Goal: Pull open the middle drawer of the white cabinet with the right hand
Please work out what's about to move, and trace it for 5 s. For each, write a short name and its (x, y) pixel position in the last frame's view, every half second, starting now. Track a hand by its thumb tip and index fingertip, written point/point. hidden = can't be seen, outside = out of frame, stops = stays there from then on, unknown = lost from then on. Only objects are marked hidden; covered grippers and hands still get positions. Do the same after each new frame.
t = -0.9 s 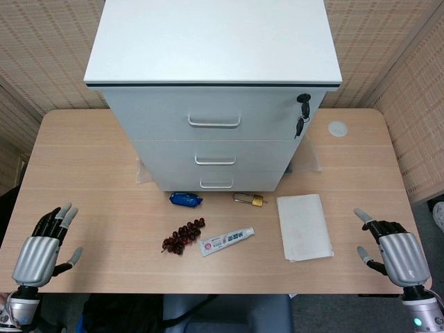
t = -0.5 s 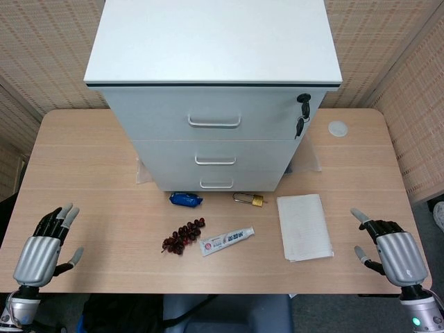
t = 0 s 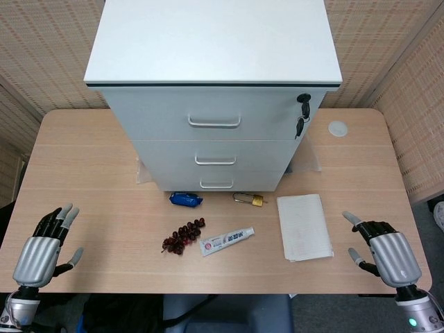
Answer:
white cabinet drawer with handle: (215, 156) (215, 156) (215, 156) (215, 156) (215, 156) (215, 156) (215, 157) (215, 163) (215, 168) (215, 174) (214, 178)
right robot hand: (350, 250)/(344, 213) (322, 230)/(309, 195) (286, 213)/(267, 180) (258, 198)/(236, 167) (246, 189)/(225, 160) (240, 184)/(223, 160) (237, 185)/(221, 164) (238, 195)/(221, 175) (237, 205)/(219, 185) (236, 217)/(216, 199) (235, 227)/(214, 210)

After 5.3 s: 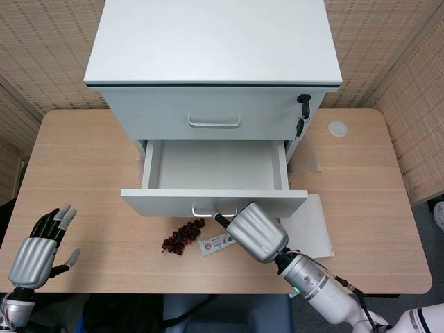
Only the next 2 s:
right robot hand: (235, 231)/(214, 214) (237, 237)/(212, 219) (244, 240)/(211, 215) (302, 221)/(280, 192) (363, 224)/(355, 189)

